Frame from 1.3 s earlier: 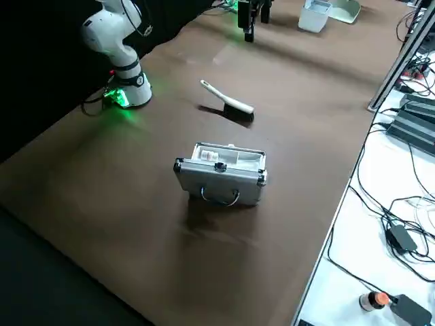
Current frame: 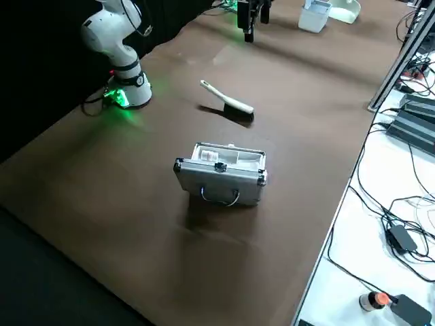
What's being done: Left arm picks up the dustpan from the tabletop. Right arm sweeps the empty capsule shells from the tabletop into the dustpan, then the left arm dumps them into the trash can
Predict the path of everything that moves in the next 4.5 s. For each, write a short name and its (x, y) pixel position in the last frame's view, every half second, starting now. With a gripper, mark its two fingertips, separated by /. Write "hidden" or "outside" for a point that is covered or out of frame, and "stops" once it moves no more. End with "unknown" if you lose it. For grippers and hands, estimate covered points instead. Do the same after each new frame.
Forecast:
robot's right gripper: (250, 40)/(264, 23) (250, 40)/(264, 23) (250, 40)/(264, 23) (250, 40)/(264, 23) (250, 40)/(264, 23) (250, 40)/(264, 23) (250, 40)/(264, 23) (250, 40)/(264, 23) (250, 40)/(263, 23) (241, 43)/(255, 26)

